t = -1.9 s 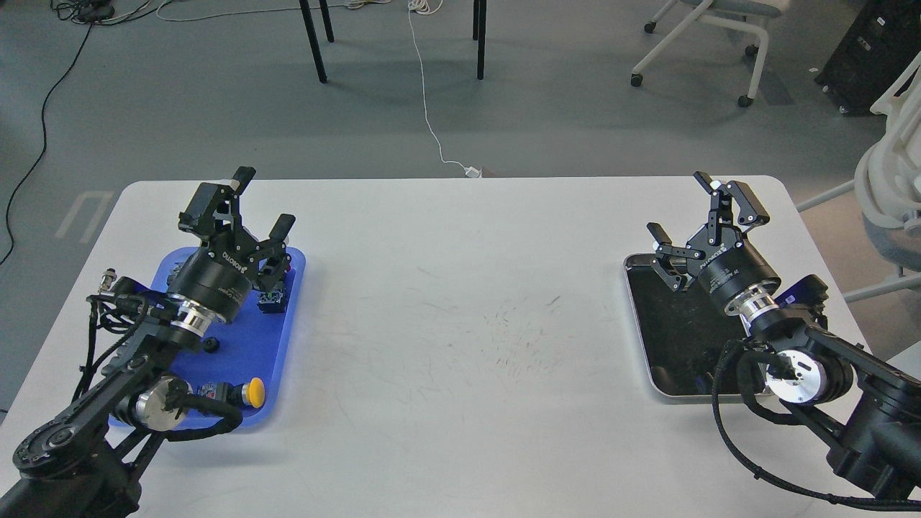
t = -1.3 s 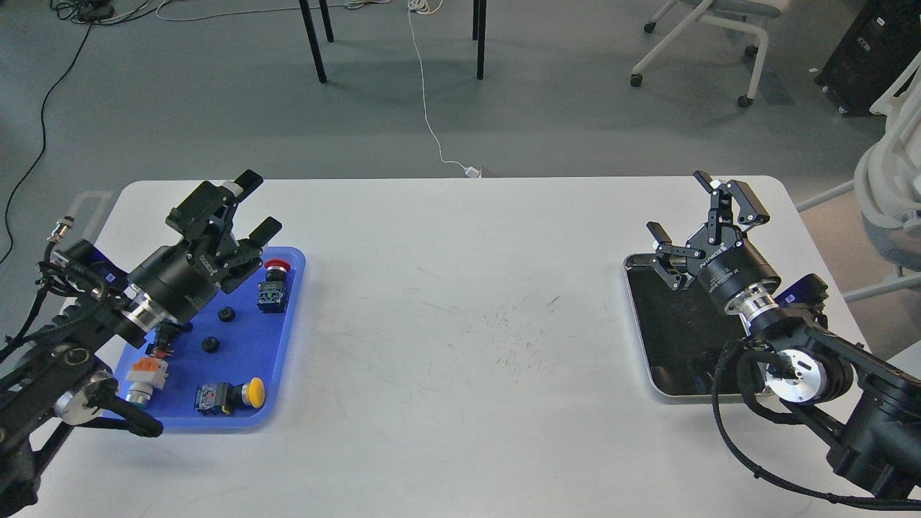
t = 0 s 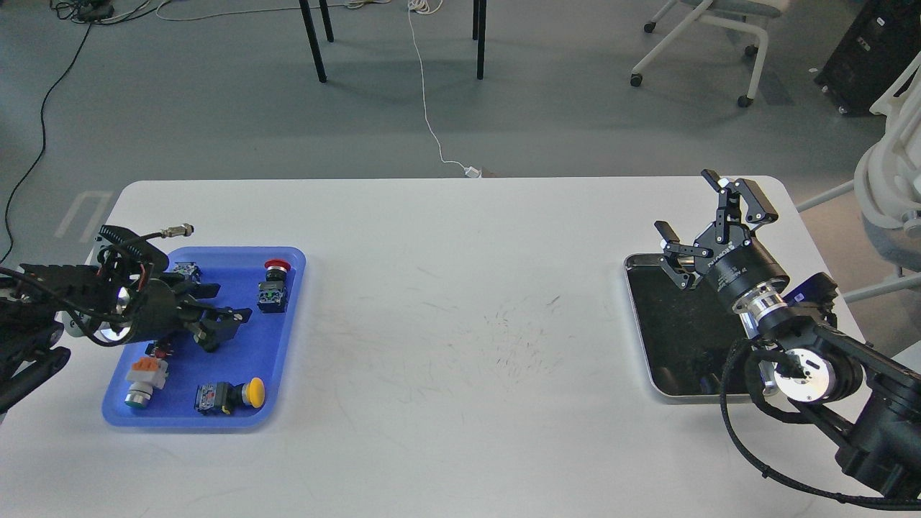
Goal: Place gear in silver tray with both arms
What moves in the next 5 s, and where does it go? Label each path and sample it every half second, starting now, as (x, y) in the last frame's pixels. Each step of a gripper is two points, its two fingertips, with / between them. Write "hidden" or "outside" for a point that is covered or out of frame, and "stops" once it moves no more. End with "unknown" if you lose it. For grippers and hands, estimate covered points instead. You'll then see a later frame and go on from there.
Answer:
small black gear: (226, 314) (226, 314) (228, 315) (258, 241) (376, 246) (492, 315) (510, 338) (498, 342) (501, 351) stops
robot's left gripper: (249, 314)/(219, 293) (240, 321)/(215, 303) (239, 317)/(234, 313) (239, 247)/(233, 243) (408, 240)/(405, 233) (510, 322)/(507, 315) (507, 323)/(504, 316) (512, 346)/(509, 339) (509, 376)/(496, 331) (564, 332)/(534, 291) (364, 172)/(368, 214)
robot's right gripper: (705, 172)/(661, 219) (704, 172)/(660, 219) (705, 171)/(661, 218) (705, 169)/(661, 216) (710, 118)/(662, 169) (665, 19)/(625, 87) (660, 28)/(623, 95) (664, 35)/(628, 100) (666, 38)/(631, 103) (694, 56)/(658, 119) (625, 186)/(634, 225)

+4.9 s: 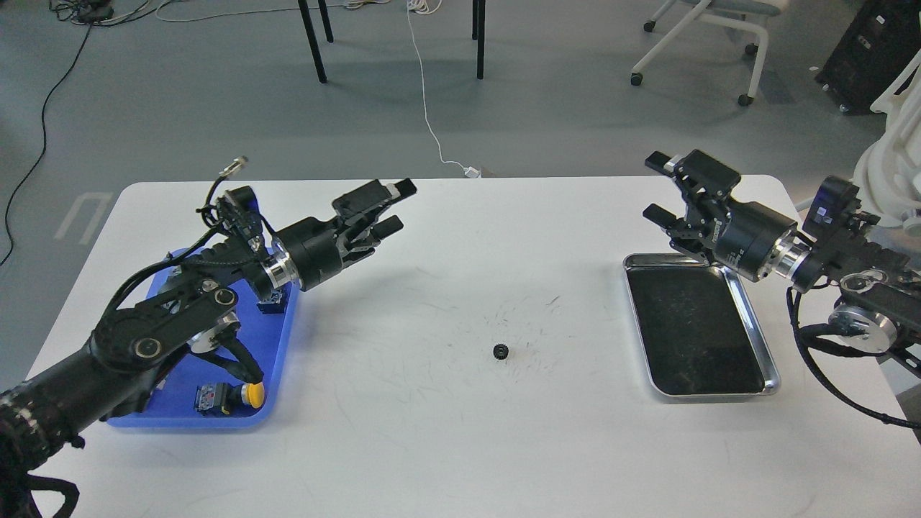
small black gear: (501, 351) (501, 351) (501, 351) (501, 351) (501, 353) (550, 328) (619, 292) (692, 284) (684, 298) (675, 305) (675, 305)
robot's left gripper: (408, 184)/(399, 220) (250, 169)/(289, 213) (249, 167)/(291, 211) (251, 176)/(293, 220) (252, 176)/(294, 220) (253, 176)/(295, 220) (255, 177)/(297, 221) (268, 177)/(310, 220) (268, 177)/(310, 220) (265, 174)/(307, 218) (277, 183)/(306, 227)
robot's right gripper: (649, 159)/(646, 206) (544, 298)/(580, 279) (487, 354)/(505, 312) (489, 367)/(501, 337) (496, 366)/(503, 349) (494, 358)/(497, 350) (558, 282)/(562, 275) (686, 287)/(692, 282) (668, 302)/(675, 295) (662, 305)/(698, 275) (627, 177)/(652, 203)

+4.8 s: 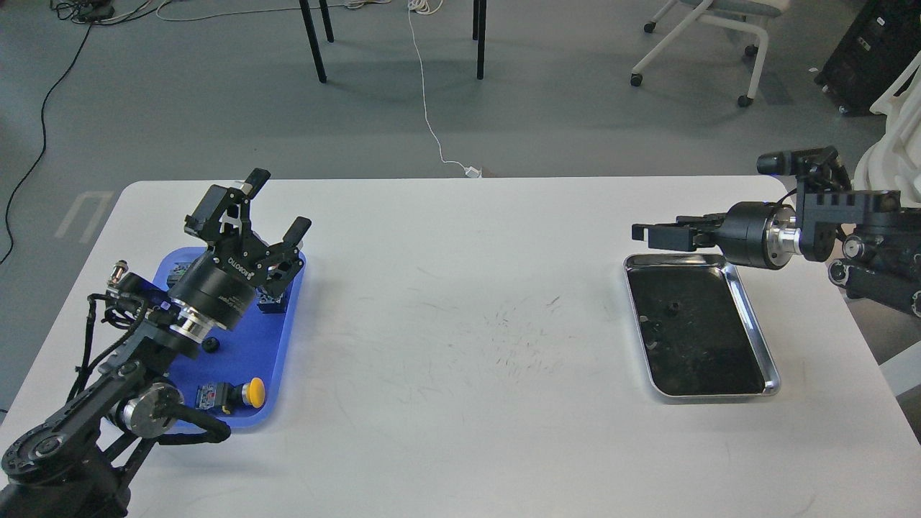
small black gear: (210, 344) (210, 344) hidden (210, 344) (210, 344) (212, 345) (311, 339) (444, 343) (511, 365) stops
robot's left gripper: (263, 175)/(303, 219) (316, 244)/(297, 260) (237, 337)/(208, 308) (225, 347)/(204, 326) (216, 351)/(201, 338) (217, 348)/(213, 344) (298, 269)/(294, 264) (449, 326)/(447, 321) (545, 374)/(543, 368) (524, 374)/(519, 361) (540, 387)/(520, 335)
robot's right gripper: (635, 233)/(675, 226) (640, 146)/(622, 195) (622, 157)/(605, 206) (621, 155)/(604, 204) (621, 154)/(604, 203) (627, 152)/(609, 201) (629, 111)/(607, 163) outside/(581, 42) outside/(585, 59) (620, 6)/(584, 70) (644, 3)/(606, 67)

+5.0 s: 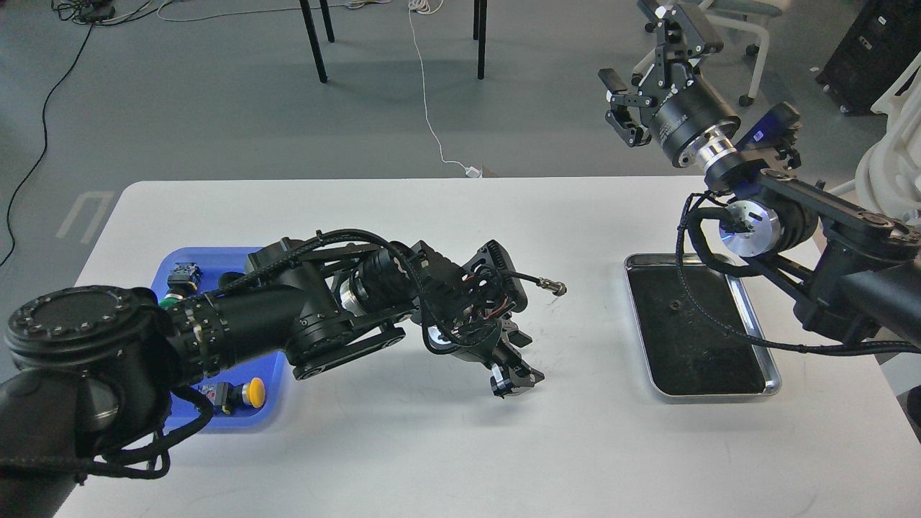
small black gear: (515, 370) (515, 370) (515, 370) (515, 370) (515, 370) (515, 370) (515, 370) (517, 363) (551, 315) (676, 302) (707, 342)
robot's left gripper: (540, 387)/(521, 335) (454, 184)/(433, 210) (235, 134)/(273, 181) (201, 135)/(249, 179) (194, 131)/(244, 176) (192, 129)/(242, 174) (195, 130)/(245, 174) (195, 130)/(246, 174) (198, 127)/(248, 171) (209, 125)/(260, 169) (212, 125)/(262, 169)
robot's right gripper: (645, 3)/(607, 68) (664, 122)/(655, 174) (569, 307)/(604, 297) (522, 375)/(542, 329) (515, 389)/(526, 355) (510, 386)/(519, 356) (514, 379)/(519, 360) (516, 378)/(518, 369) (539, 317)/(542, 309) (680, 309)/(686, 302) (699, 347)/(706, 339)

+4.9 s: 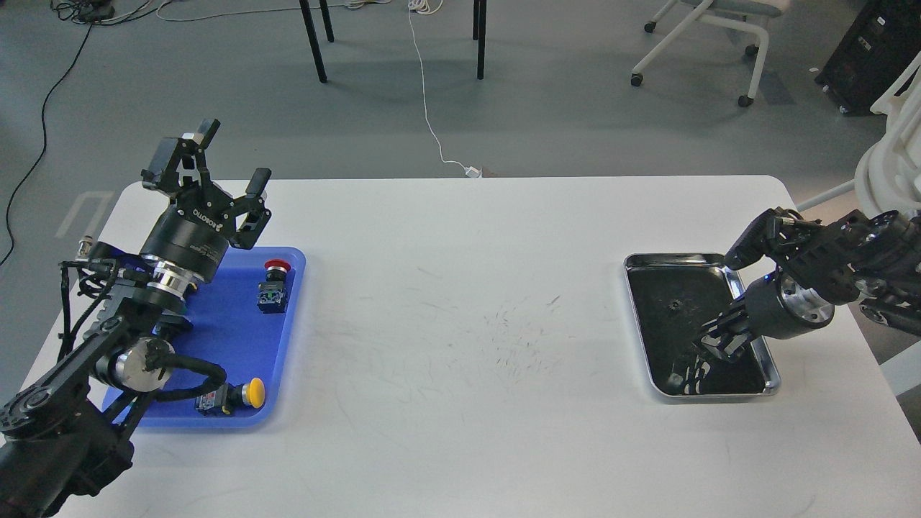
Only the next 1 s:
robot's right gripper: (700, 344)/(706, 335) (702, 363)/(721, 337) (627, 277)/(665, 263)

